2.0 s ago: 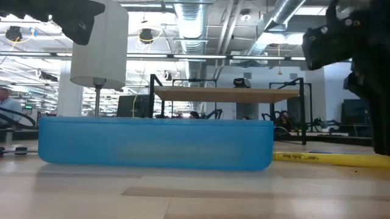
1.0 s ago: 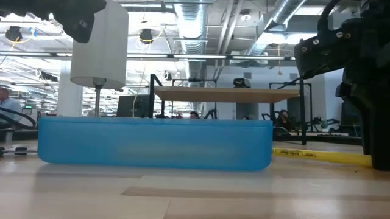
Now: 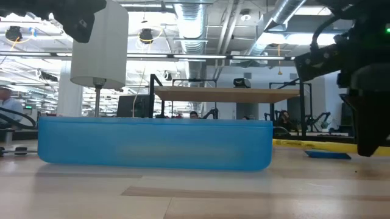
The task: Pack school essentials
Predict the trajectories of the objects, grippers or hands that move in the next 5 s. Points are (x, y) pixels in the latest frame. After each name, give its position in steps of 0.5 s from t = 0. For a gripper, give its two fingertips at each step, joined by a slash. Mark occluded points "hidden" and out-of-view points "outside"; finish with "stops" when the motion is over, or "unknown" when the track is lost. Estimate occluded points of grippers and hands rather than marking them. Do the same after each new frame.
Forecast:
yellow highlighter: (332, 147) (278, 130) (224, 113) (180, 99) (178, 152) stops
robot's right gripper: (362, 155)/(361, 152) (284, 111)/(284, 111) (200, 102)/(202, 105) (205, 114)/(208, 117) (224, 95)/(227, 101) (275, 88)/(277, 94) (293, 121)/(297, 123) (296, 130)/(300, 132) (299, 144)/(303, 141) (303, 142)/(310, 139) (305, 155)/(312, 150)

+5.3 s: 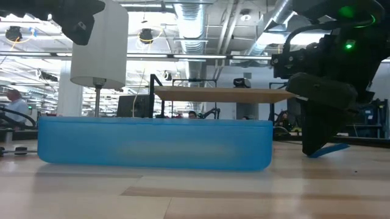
robot's right gripper: (308, 157)/(315, 152) (310, 150)/(315, 145) (327, 136)/(328, 130) (330, 153)/(329, 145) (328, 166)/(325, 158) (324, 160)/(320, 150) (315, 143)/(309, 137) (320, 129)/(318, 133) (316, 156)/(315, 155) (318, 163)/(318, 161) (316, 148)/(316, 148)

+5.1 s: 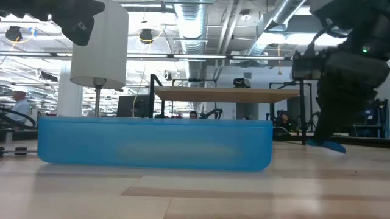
blue eraser: (327, 145) (284, 101) (235, 77) (191, 109) (177, 150) stops
robot's left gripper: (102, 5)/outside (103, 3)/outside (103, 3)/outside (101, 7)/outside (94, 0)/outside (65, 44)/(52, 32) (33, 67)/(28, 63) (16, 98)/(13, 95) outside outside outside
robot's right gripper: (312, 142)/(312, 143) (282, 101)/(283, 104) (226, 60)/(226, 65) (180, 82)/(183, 93) (168, 60)/(173, 80) (160, 20)/(163, 45) outside/(164, 18) outside/(165, 7) stops

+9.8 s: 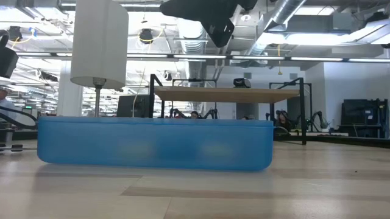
red and black scissors: (11, 148) (16, 141) (18, 133) (26, 103) (67, 72) (145, 63) (149, 102) (143, 119) (138, 135) (133, 149) (133, 149)
robot's left gripper: outside outside outside outside (38, 86)/(35, 85) (122, 78)/(121, 77) (113, 118)/(110, 118) (114, 119)/(106, 118) (126, 58)/(118, 50) outside outside
robot's right gripper: outside/(163, 10) outside/(163, 10) outside/(163, 12) outside/(165, 14) outside outside outside outside outside outside outside

